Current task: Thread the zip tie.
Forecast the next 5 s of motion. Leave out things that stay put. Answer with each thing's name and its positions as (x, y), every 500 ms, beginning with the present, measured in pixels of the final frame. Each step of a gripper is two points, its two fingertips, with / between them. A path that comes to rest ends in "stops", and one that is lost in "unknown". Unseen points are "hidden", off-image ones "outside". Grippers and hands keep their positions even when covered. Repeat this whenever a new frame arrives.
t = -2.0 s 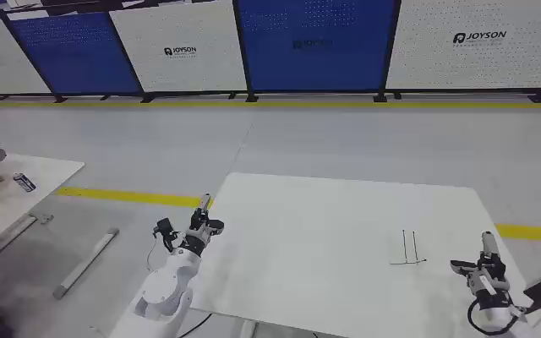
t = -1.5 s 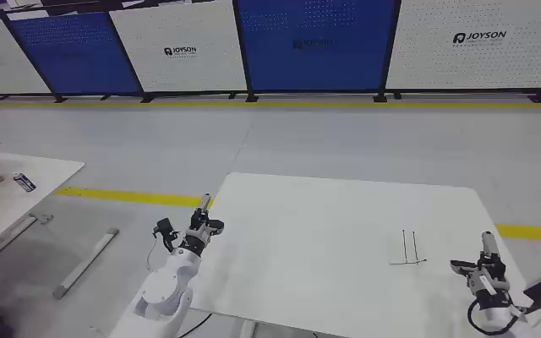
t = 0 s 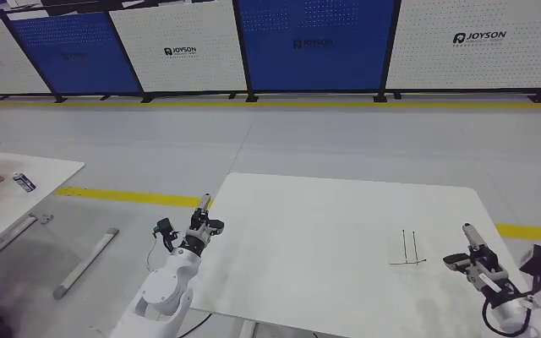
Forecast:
robot's right gripper: (468, 225)/(450, 255) (461, 226)/(446, 258) (443, 223)/(435, 250) (423, 234)/(425, 258) (424, 233)/(427, 256) (418, 236)/(425, 256) (409, 241)/(422, 259) (428, 234)/(440, 254) (421, 241)/(439, 266) (422, 242)/(440, 264) (412, 249)/(436, 270)

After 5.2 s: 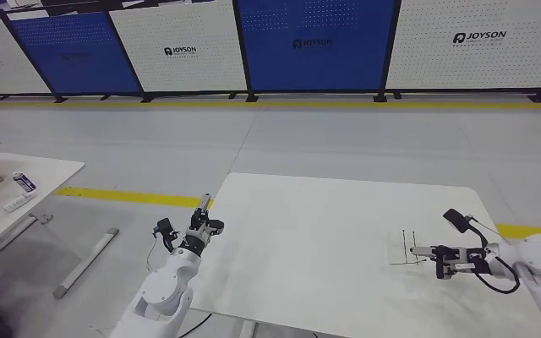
black zip tie: (408, 263) (408, 263) (408, 263) (408, 263) (408, 263) (408, 263) (408, 263) (410, 261) (419, 250) (424, 240) (423, 234)
robot's right gripper: (412, 249)/(436, 270) (410, 241)/(438, 263) (410, 241)/(436, 260) (414, 248)/(436, 264) (418, 252)/(433, 264) (420, 255)/(430, 262) (420, 256)/(429, 262) (424, 258)/(424, 258) (431, 250)/(431, 250) (445, 240)/(445, 240) (441, 232)/(441, 232)

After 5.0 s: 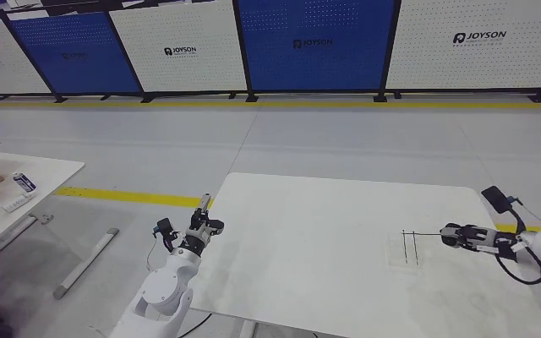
black zip tie: (423, 234) (383, 237) (373, 243) (363, 246) (364, 245) (360, 242) (355, 239) (349, 236) (350, 232) (352, 229) (352, 228)
robot's right gripper: (441, 232)/(441, 232) (392, 236)/(392, 237) (392, 237)/(392, 237) (381, 240)/(381, 240) (381, 240)/(381, 240) (371, 237)/(371, 237) (365, 238)/(366, 238) (365, 231)/(365, 231) (365, 226)/(365, 225) stops

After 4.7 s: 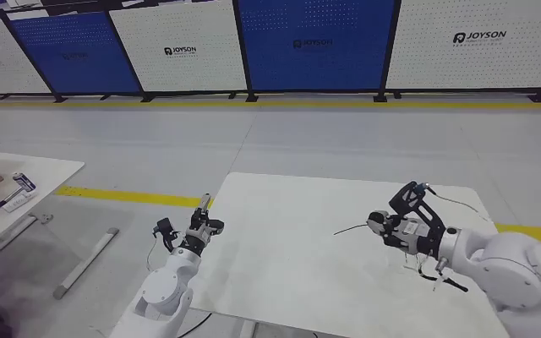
black zip tie: (353, 227) (352, 228) (351, 228) (351, 228) (345, 219) (337, 221) (332, 224) (327, 226) stops
robot's left gripper: (217, 221)/(206, 193) (217, 221)/(206, 193) (235, 228)/(233, 192) (251, 232)/(253, 197) (267, 241)/(262, 202) (282, 245)/(275, 201) (292, 252)/(284, 205) (300, 249)/(292, 200) (311, 254)/(303, 204) (316, 257)/(307, 206) (315, 246)/(301, 198)
robot's right gripper: (366, 222)/(367, 222) (364, 224)/(364, 223) (364, 224)/(364, 223) (364, 224)/(364, 223) (354, 214)/(355, 214) (345, 217)/(346, 216) (338, 217)/(339, 217) (330, 224)/(330, 223) stops

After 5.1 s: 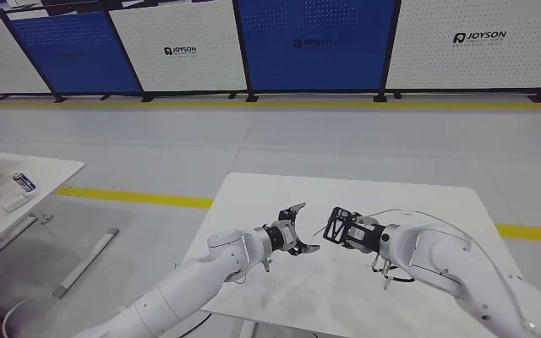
black zip tie: (326, 226) (324, 222) (321, 221) (321, 221) (321, 221) (321, 221) (321, 223) (318, 224) (314, 224) (311, 225) (308, 225)
robot's left gripper: (317, 249)/(303, 200) (316, 243)/(301, 195) (319, 246)/(304, 197) (323, 229)/(315, 209) (322, 223)/(322, 222) (324, 237)/(315, 210) (321, 223)/(321, 222) (316, 223)/(316, 222) (314, 220)/(314, 220) (315, 216)/(315, 216) (310, 219)/(310, 219)
robot's right gripper: (330, 224)/(330, 223) (330, 219)/(330, 219) (325, 219)/(325, 218) (325, 219)/(325, 218) (325, 219)/(325, 218) (325, 219)/(325, 218) (325, 219)/(325, 218) (325, 226)/(343, 194) (333, 233)/(362, 199) (342, 230)/(364, 214) (347, 234)/(361, 231)

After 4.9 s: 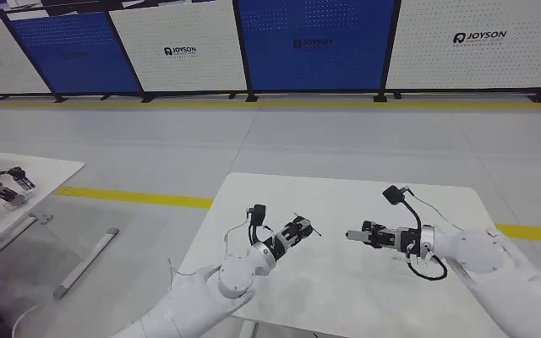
black zip tie: (308, 225) (309, 226) (311, 223) (312, 224) (314, 228) stops
robot's left gripper: (310, 219)/(310, 219) (310, 221)/(310, 220) (312, 219)/(312, 218) (313, 220)/(313, 219) (317, 224)/(317, 224) (316, 224)/(316, 224) (318, 227)/(318, 227) (317, 227)/(317, 226) (317, 226)/(317, 225) (313, 238)/(321, 219) (298, 254)/(313, 228)
robot's right gripper: (347, 235)/(361, 232) (347, 238)/(359, 235) (341, 239)/(348, 247) (339, 239)/(346, 247) (325, 236)/(331, 249) (330, 233)/(332, 247) (324, 235)/(327, 244) (324, 237)/(325, 243) stops

